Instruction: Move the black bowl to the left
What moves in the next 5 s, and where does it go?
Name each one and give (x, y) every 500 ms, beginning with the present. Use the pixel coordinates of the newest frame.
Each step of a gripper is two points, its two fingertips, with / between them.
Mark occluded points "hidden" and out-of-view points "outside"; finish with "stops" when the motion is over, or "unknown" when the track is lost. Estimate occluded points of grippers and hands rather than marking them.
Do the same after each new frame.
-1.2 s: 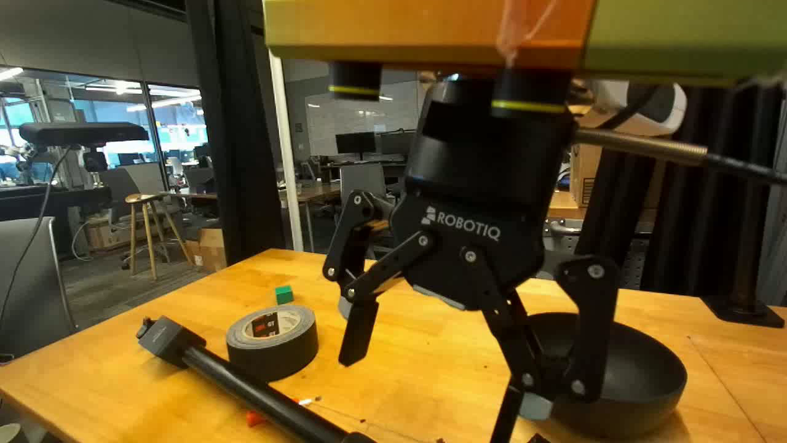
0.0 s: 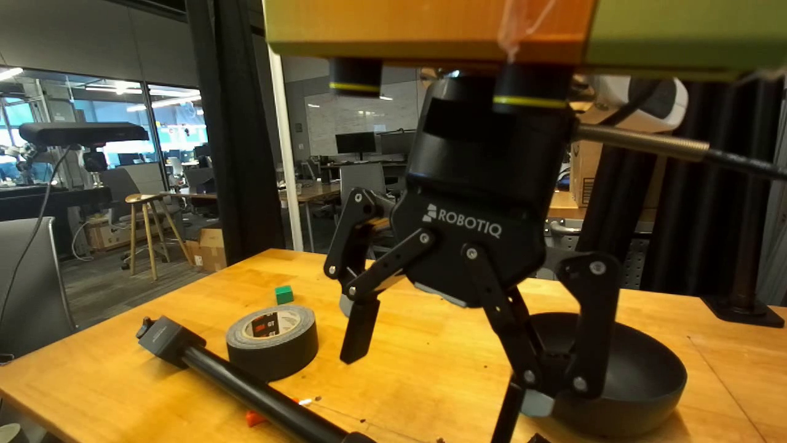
gripper: outside/(357, 366) (484, 437)/(352, 360) (471, 339)/(364, 300) (544, 279)/(443, 256) (548, 277)/(461, 258) (543, 320)/(461, 294) (539, 373)/(460, 342) (524, 381)/(449, 351) (529, 388)/(453, 356) stops

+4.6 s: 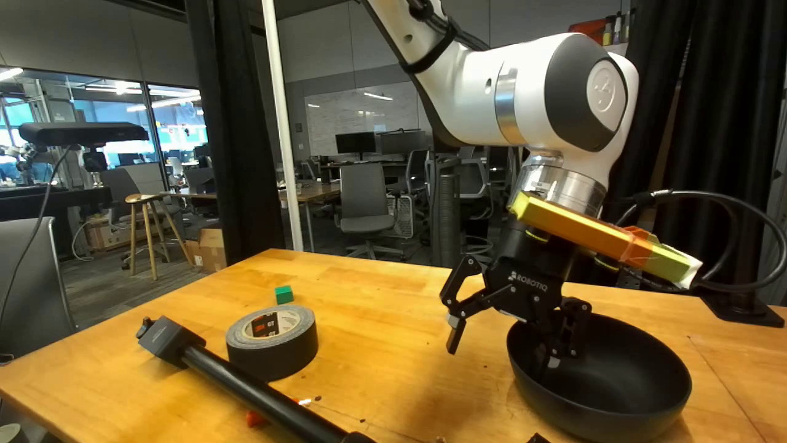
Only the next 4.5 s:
black bowl: (599, 377) (592, 378) (569, 381) (567, 385) (522, 370) (461, 349) (397, 330) (370, 324) stops
gripper: (528, 388)/(453, 357) (523, 390)/(454, 362) (489, 392)/(464, 382) (482, 382)/(472, 378) (456, 369)/(447, 366) (399, 345)/(391, 343) (340, 329)/(332, 328) (318, 325)/(309, 324) (322, 327)/(299, 325) unknown

